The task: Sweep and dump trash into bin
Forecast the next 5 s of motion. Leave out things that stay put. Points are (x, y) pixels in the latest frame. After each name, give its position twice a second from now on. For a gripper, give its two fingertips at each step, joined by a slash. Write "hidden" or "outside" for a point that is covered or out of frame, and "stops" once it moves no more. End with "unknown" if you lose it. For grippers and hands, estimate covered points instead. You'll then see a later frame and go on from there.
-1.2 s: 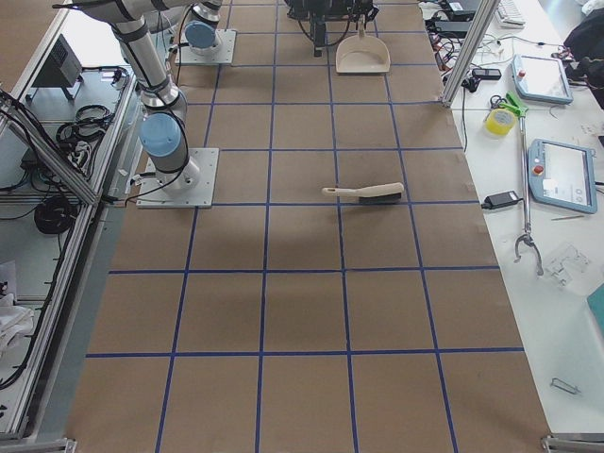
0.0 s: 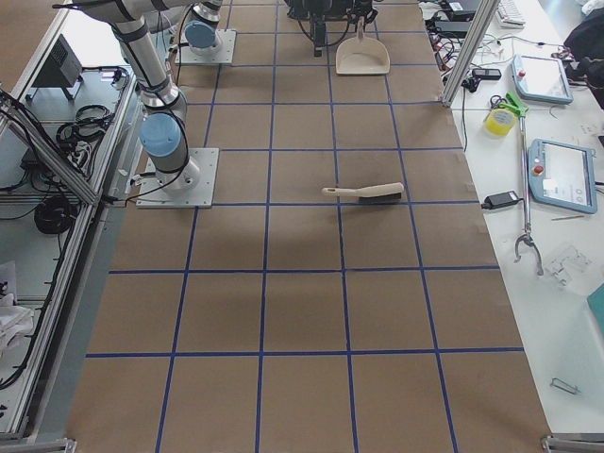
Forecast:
robot's left gripper: (355, 32)/(362, 32) (355, 31)/(363, 31) (352, 29)/(366, 29) (354, 18)/(370, 18) (356, 5)/(370, 8) outside/(366, 7) outside/(357, 4) outside/(347, 5) outside outside outside

